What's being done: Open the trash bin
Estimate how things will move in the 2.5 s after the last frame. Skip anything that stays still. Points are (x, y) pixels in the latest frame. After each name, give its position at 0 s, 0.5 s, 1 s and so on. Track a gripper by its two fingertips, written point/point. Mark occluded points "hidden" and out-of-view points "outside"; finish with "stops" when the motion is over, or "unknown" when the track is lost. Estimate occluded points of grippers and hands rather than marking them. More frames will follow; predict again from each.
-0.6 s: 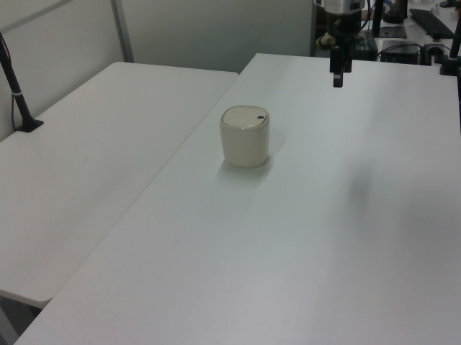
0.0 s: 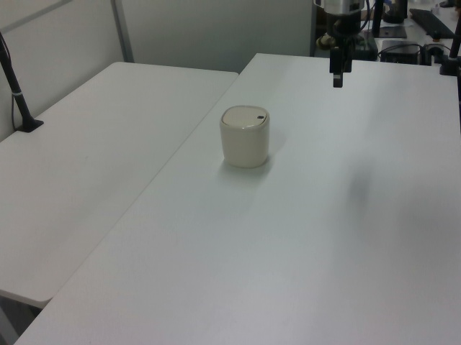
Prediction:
gripper: (347, 73)/(338, 87) (340, 76)/(331, 89) (307, 81)/(305, 83) (266, 103)/(266, 103) (256, 114)/(256, 114) (273, 99)/(269, 105)

